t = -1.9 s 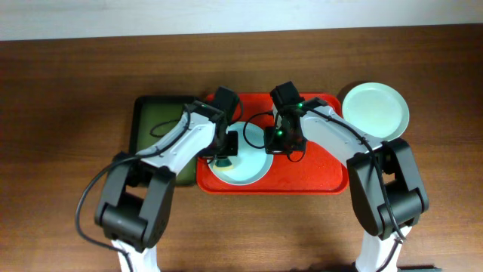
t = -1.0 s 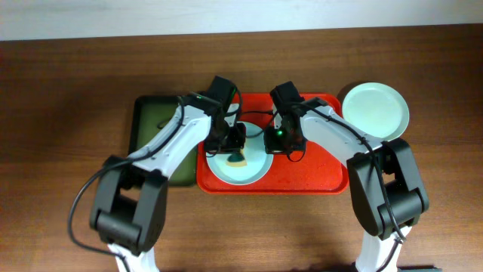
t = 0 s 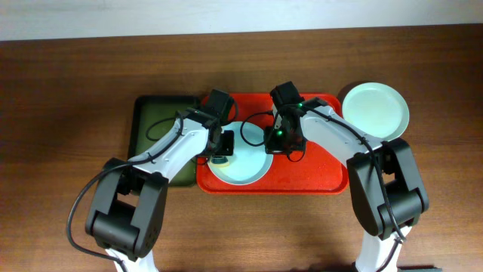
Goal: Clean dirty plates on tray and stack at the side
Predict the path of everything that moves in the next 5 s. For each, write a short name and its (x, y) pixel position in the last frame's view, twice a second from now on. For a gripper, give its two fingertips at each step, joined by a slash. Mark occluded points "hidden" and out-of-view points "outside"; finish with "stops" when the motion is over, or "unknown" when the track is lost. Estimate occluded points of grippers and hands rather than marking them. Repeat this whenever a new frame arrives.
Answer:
light blue plate: (240, 153) (241, 152) (241, 152) (241, 152) (241, 152) (241, 152) (243, 149) (245, 145) (248, 141) (224, 119) (194, 92)
green and yellow sponge: (220, 154) (233, 150) (225, 149) (173, 141) (160, 146) (163, 151) stops
robot's left gripper: (220, 150)/(220, 150) (239, 147)/(239, 147) (227, 143)/(227, 143) (171, 134)/(171, 134) (157, 144)/(157, 144) (162, 146)/(162, 146) (145, 145)/(171, 141) (64, 127)/(100, 105) stops
robot's right gripper: (272, 151)/(272, 151) (274, 151)/(274, 151) (273, 151)/(273, 151) (273, 151)/(273, 151) (273, 151)/(273, 151) (273, 151)/(273, 151) (273, 151)/(273, 151) (273, 150)/(279, 150) (281, 149)/(281, 149) (252, 93)/(252, 93) (202, 88)/(202, 88)

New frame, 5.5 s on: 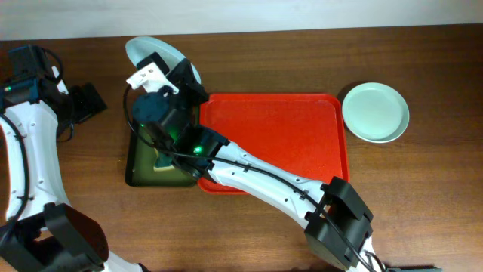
light blue plate: (164, 66) (171, 77) (178, 88) (235, 85) (339, 107) (379, 114) (376, 111) stops
robot's right gripper: (186, 63)/(186, 63) (185, 61)/(186, 61) (203, 86)/(203, 86) (262, 88)/(262, 88) (408, 127)/(408, 128) (407, 124)/(419, 134) (360, 140)/(389, 152) (291, 143)/(324, 138) (290, 141)/(323, 136) (313, 113)/(357, 105) (386, 178)/(448, 165)

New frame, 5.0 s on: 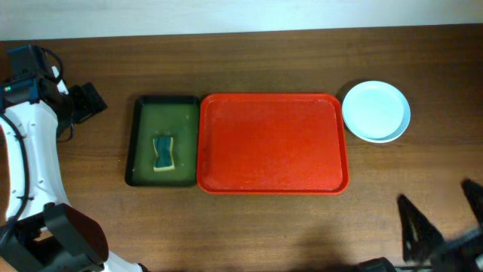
robot's left gripper: (63, 127)/(99, 105) (63, 127)/(99, 105) (63, 127)/(99, 105) (63, 127)/(99, 105) (63, 127)/(99, 105) (63, 127)/(99, 105) (63, 127)/(99, 105) (60, 113)/(101, 92) (67, 132)/(127, 125) (71, 232)/(128, 228) (95, 206)/(144, 203)
robot's right gripper: (386, 178)/(448, 165) (379, 161)/(434, 157) (350, 152)/(395, 148) (345, 155)/(390, 147) (332, 165)/(371, 160) stops

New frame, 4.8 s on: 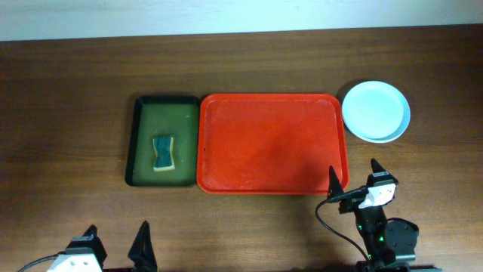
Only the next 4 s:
robot's left gripper: (95, 225)/(144, 221) (77, 170)/(131, 172) (100, 161)/(147, 164) (124, 172)/(163, 168) (123, 172)/(165, 172) stops

